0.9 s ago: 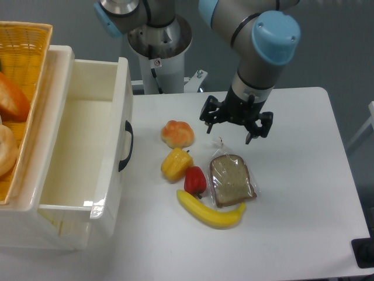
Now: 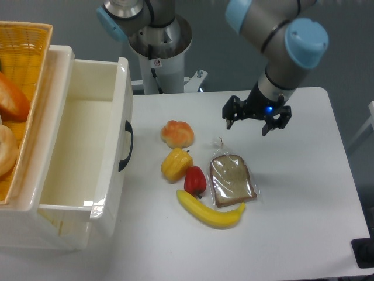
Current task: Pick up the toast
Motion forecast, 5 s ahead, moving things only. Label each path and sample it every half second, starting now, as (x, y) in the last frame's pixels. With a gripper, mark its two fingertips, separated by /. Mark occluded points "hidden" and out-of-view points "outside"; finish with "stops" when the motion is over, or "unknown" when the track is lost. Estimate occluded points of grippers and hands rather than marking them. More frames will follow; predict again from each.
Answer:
gripper: (262, 131)/(229, 125) (266, 138)/(238, 137) (268, 157)/(240, 156) (267, 165)/(240, 163) (264, 169)/(237, 167) (263, 170)/(237, 167) (260, 171)/(234, 168) (257, 172)/(232, 168) (256, 173)/(230, 169) stops

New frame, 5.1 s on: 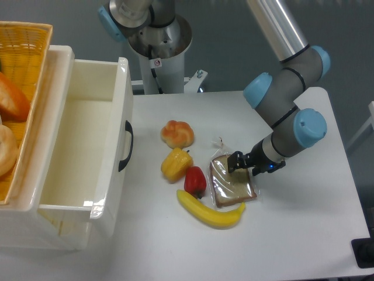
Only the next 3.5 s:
toast slice in clear bag: (232, 180) (231, 180) (228, 181) (226, 181) (233, 177) (242, 172) (245, 168) (231, 163)
gripper: (253, 173)/(230, 170) (250, 173)/(232, 171) (247, 173)/(234, 171) (242, 174)/(236, 174) (240, 173)/(240, 173) (256, 161)/(256, 161) (263, 155)/(263, 155) (249, 153)/(249, 153)

